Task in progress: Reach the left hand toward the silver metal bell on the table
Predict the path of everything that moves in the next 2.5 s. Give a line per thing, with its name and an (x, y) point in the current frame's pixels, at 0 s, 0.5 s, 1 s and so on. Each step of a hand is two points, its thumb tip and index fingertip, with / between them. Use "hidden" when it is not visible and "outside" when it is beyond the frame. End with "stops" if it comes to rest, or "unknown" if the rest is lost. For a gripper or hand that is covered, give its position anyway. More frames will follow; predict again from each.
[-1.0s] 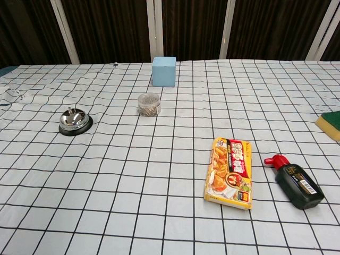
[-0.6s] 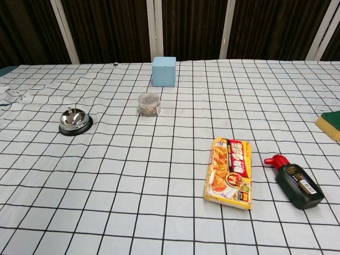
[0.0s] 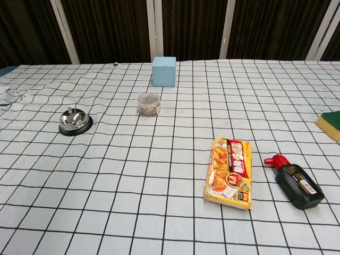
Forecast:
left robot hand: outside (3, 103)/(29, 75) (58, 114)/(80, 90) (75, 128)/(96, 106) (73, 123)/(94, 100) (56, 92)/(82, 65)

